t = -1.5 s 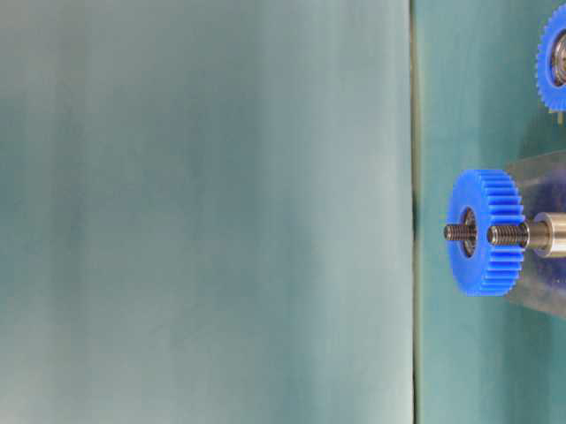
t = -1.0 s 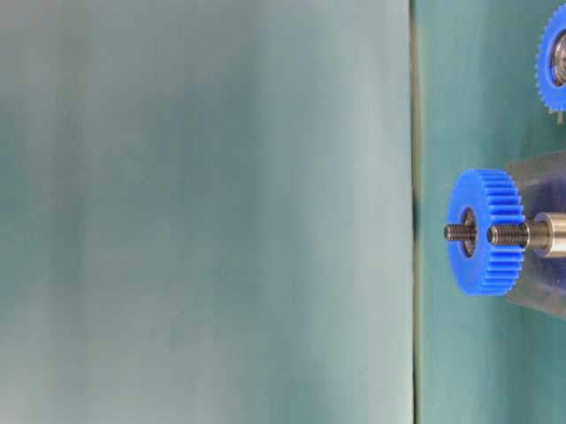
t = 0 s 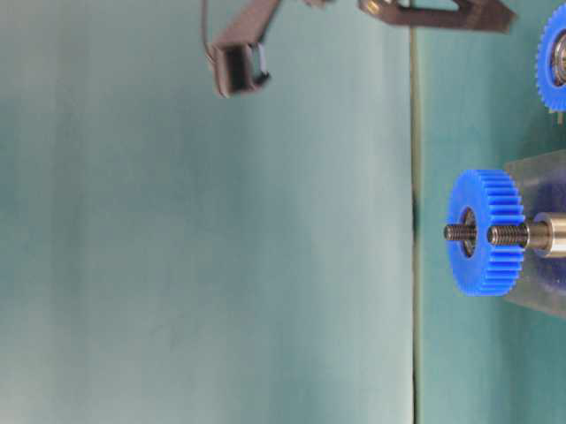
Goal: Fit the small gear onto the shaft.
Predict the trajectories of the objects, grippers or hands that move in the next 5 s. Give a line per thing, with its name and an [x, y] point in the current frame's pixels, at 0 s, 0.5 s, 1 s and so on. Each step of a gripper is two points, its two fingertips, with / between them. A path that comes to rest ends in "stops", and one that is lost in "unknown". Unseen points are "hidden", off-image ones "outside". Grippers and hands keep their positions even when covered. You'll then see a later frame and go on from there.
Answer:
small blue gear: [564, 58] [564, 58] [564, 58] [527, 112] [480, 179] [470, 225] [496, 233] [502, 234] [513, 234] stops
robot's right gripper: [513, 28]/[492, 25] [546, 57]/[515, 46] outside/[544, 48] outside/[550, 61] [461, 142]/[453, 133] [456, 237]/[449, 222] [476, 242]/[466, 227] [473, 244]/[463, 229] [466, 247]/[451, 220] [456, 269]/[456, 269] [475, 223]/[475, 223]

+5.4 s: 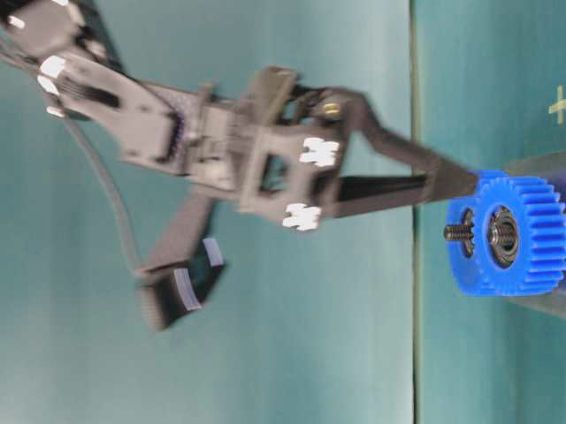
robot's right gripper: [467, 189]/[467, 189] [469, 265]/[469, 265] [487, 174]/[487, 174] [429, 218]/[429, 218] [475, 248]/[475, 248] [494, 159]/[494, 159] [453, 253]/[453, 253] [480, 186]/[480, 186] [407, 118]/[407, 118] [420, 222]/[420, 222] [476, 207]/[475, 207]

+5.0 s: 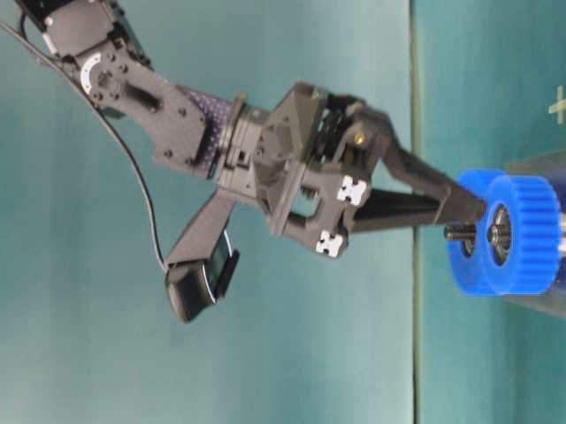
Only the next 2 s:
robot's right gripper: [474, 210]/[474, 210] [436, 162]/[436, 162] [380, 159]/[380, 159] [365, 156]/[365, 156] [373, 151]/[373, 151]

